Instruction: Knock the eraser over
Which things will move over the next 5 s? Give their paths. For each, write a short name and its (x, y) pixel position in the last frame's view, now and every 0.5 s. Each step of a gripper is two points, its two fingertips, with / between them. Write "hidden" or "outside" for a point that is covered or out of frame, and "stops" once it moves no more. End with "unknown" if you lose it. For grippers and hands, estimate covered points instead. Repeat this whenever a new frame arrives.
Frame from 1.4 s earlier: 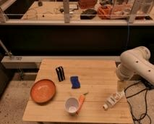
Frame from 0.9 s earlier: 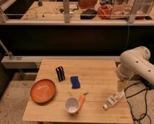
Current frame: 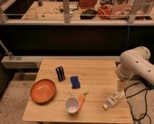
robot's right gripper: (119, 89)/(115, 72) (116, 86)/(112, 73) (108, 79)/(107, 77) (103, 76)/(103, 75) (99, 75)/(98, 74) (93, 73)/(93, 72) (88, 72)/(87, 71) (84, 71)/(83, 69) (81, 73)/(78, 65) (79, 75)/(73, 60) (77, 74)/(71, 59)

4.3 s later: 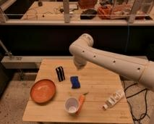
robot's right gripper: (81, 75)/(75, 62) (78, 74)/(72, 60) (76, 73)/(69, 59) (75, 72)/(68, 58) (74, 71)/(67, 58) (73, 70)/(66, 57) (72, 70)/(65, 58) (71, 70)/(65, 59) (67, 67)/(66, 64) (64, 66)/(64, 66) (62, 67)/(62, 66)

